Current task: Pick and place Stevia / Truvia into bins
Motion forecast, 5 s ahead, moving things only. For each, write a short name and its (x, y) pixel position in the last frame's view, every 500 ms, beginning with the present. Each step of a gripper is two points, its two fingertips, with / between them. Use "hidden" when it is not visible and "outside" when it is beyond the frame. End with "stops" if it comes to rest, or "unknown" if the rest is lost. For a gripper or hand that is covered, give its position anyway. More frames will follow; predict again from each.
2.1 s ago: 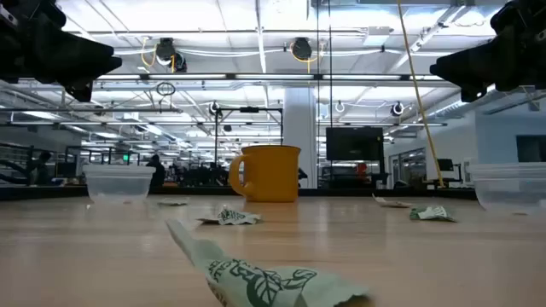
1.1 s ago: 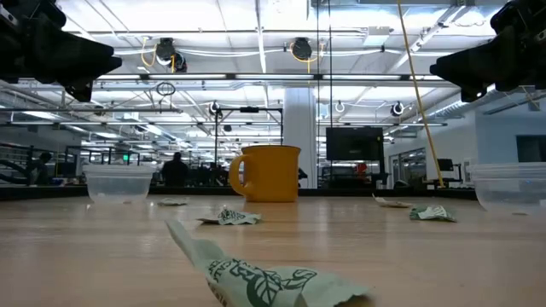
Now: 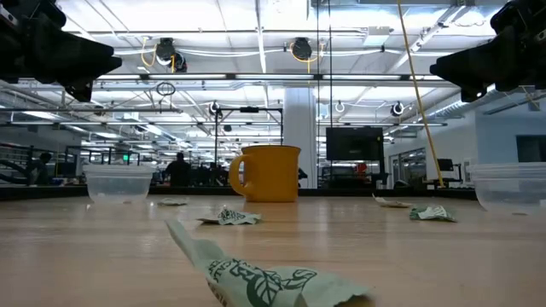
robot's left gripper: (120, 62)/(112, 52) (120, 61)/(112, 51) (124, 65)/(118, 55) (127, 69)/(124, 58) (132, 72)/(131, 62) (130, 41)/(125, 31) outside outside outside outside outside
robot's right gripper: (441, 75)/(437, 79) (441, 75)/(437, 78) (441, 73)/(437, 77) (440, 60)/(436, 64) (434, 63)/(431, 66) (428, 63)/(427, 66) (428, 64)/(427, 66) (427, 70)/(426, 72) (428, 77)/(426, 79) stops

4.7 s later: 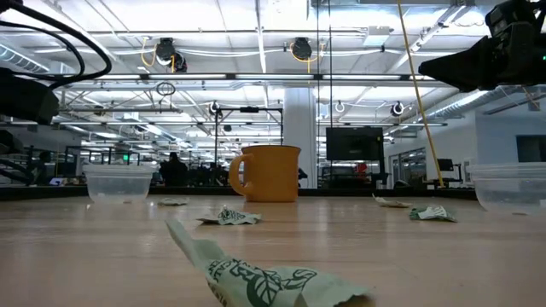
pale green sweetener packet: hidden hidden (63, 138) (80, 149) (109, 166) (113, 182) (113, 195) stops
robot's left gripper: outside outside (63, 132)/(63, 132) (114, 138)/(114, 138) (129, 156)/(129, 156) (121, 177)/(121, 177) (127, 181)/(127, 182) (150, 153)/(150, 153) (195, 102)/(196, 101) stops
robot's right gripper: (428, 77)/(426, 79) (428, 77)/(426, 79) (428, 77)/(426, 79) (428, 76)/(426, 79) (428, 81)/(427, 82) (428, 85)/(427, 86) (428, 87)/(427, 88) (425, 65)/(425, 67) (392, 96)/(385, 94) (387, 149)/(376, 148) (387, 183)/(378, 180)

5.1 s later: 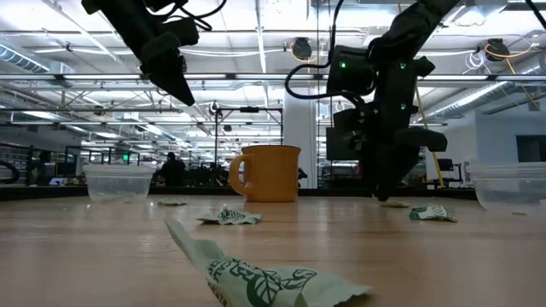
green and white Truvia packet: (392, 203) (379, 201) (378, 195) (453, 130) (522, 147) (516, 179) (513, 199) (516, 202) stops
robot's left gripper: (193, 104)/(193, 103) (192, 104)/(193, 103) (193, 104)/(193, 103) (193, 104)/(193, 103) (192, 104)/(194, 103) (192, 104)/(194, 103) (193, 104)/(193, 103) (193, 104)/(193, 103) (194, 103)/(195, 102) (197, 119)/(196, 116) (185, 180)/(181, 182)
robot's right gripper: (389, 186)/(379, 184) (382, 192)/(377, 190) (382, 183)/(381, 183) (466, 115)/(466, 115) (517, 136)/(517, 136) (507, 165)/(507, 165) (506, 174)/(506, 174) (514, 173)/(510, 174) (499, 122)/(497, 126) (369, 23)/(364, 29) (358, 53)/(356, 54)

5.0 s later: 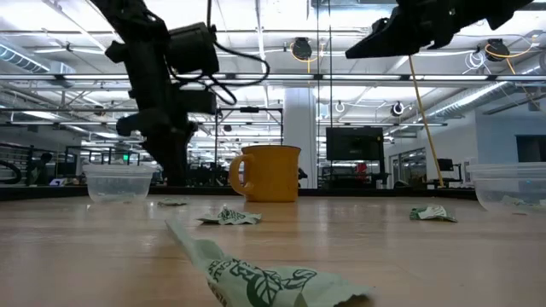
pale green Stevia packet: (173, 202) (173, 202) (173, 202) (173, 202) (174, 201) (175, 201) (166, 159) (150, 109) (133, 140) (121, 172) (118, 193)
robot's left gripper: (185, 180)/(181, 182) (189, 190)/(185, 193) (189, 191)/(186, 193) (189, 191)/(185, 194) (189, 192)/(185, 194) (186, 210)/(181, 213) (189, 176)/(189, 176) (145, 110)/(145, 110) (140, 149)/(140, 150) (123, 170)/(123, 171) (135, 170)/(135, 171)
robot's right gripper: (358, 53)/(356, 54) (360, 64)/(357, 64) (359, 61)/(357, 63) (365, 68)/(364, 73) (365, 68)/(364, 73) (364, 67)/(364, 72) (364, 67)/(364, 72) (363, 64)/(362, 69) stops

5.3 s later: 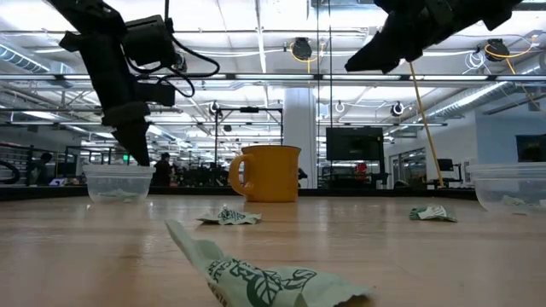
green and white Truvia packet: (433, 214) (434, 214) (435, 213) (436, 213) (449, 180) (462, 147) (474, 113) (523, 183) (529, 201) stops
robot's left gripper: (148, 164)/(149, 166) (190, 136)/(191, 136) (201, 127)/(203, 125) (201, 127)/(203, 125) (201, 127)/(202, 126) (201, 126)/(203, 125) (202, 126)/(203, 125) (202, 126)/(203, 125) (214, 113)/(214, 110) (210, 129)/(205, 122) (228, 185)/(223, 177)
robot's right gripper: (358, 62)/(356, 66) (409, 87)/(402, 94) (429, 160)/(416, 161) (437, 191)/(413, 189) (434, 199)/(418, 197) (437, 183)/(429, 183) (472, 106)/(467, 109) (530, 144)/(523, 145) (501, 139)/(493, 143) (390, 64)/(381, 74) (367, 75)/(359, 80)

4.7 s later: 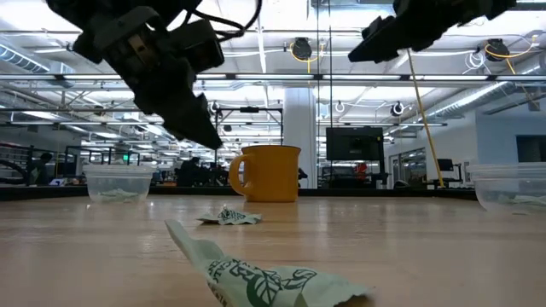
pale green Stevia packet: (230, 217) (230, 217) (232, 217) (231, 211) (188, 153) (141, 133) (117, 173) (114, 186) stops
robot's left gripper: (219, 146)/(213, 137) (223, 210)/(220, 202) (224, 219)/(220, 213) (214, 229)/(213, 229) (193, 147)/(193, 147) (131, 124)/(131, 124) (111, 170)/(111, 171) (138, 152)/(139, 153) (167, 83)/(165, 77) (171, 79)/(170, 74) (180, 77)/(179, 72)
robot's right gripper: (367, 50)/(358, 57) (368, 84)/(359, 87) (368, 85)/(360, 86) (368, 84)/(359, 86) (368, 84)/(359, 86) (367, 83)/(359, 85) (366, 82)/(358, 84) (366, 80)/(357, 82) (364, 78)/(356, 80) (372, 73)/(362, 79) (486, 19)/(462, 43)

